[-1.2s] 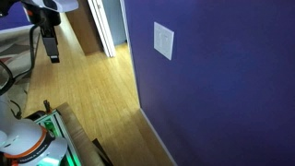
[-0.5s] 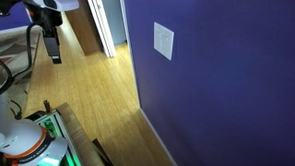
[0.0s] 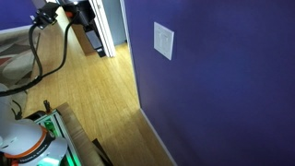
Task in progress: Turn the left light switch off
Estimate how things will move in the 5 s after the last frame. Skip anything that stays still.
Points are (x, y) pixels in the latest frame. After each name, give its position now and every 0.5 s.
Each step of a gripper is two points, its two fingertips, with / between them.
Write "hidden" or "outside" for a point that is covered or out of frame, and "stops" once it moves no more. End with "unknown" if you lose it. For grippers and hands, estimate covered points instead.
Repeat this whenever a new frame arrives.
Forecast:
gripper: (103, 57)/(99, 47) (125, 49)/(118, 40) (132, 48)/(125, 40) (135, 47)/(128, 39) (142, 44)/(136, 39) (146, 40)/(144, 39) (151, 40)/(151, 40) (155, 39)/(155, 39) (157, 38)/(157, 38) stops

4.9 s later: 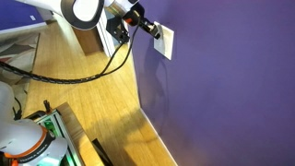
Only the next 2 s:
gripper: (159, 37)/(158, 37) (155, 38)/(147, 34) (146, 38)/(135, 31) (131, 36)/(122, 28) (124, 35)/(117, 25)

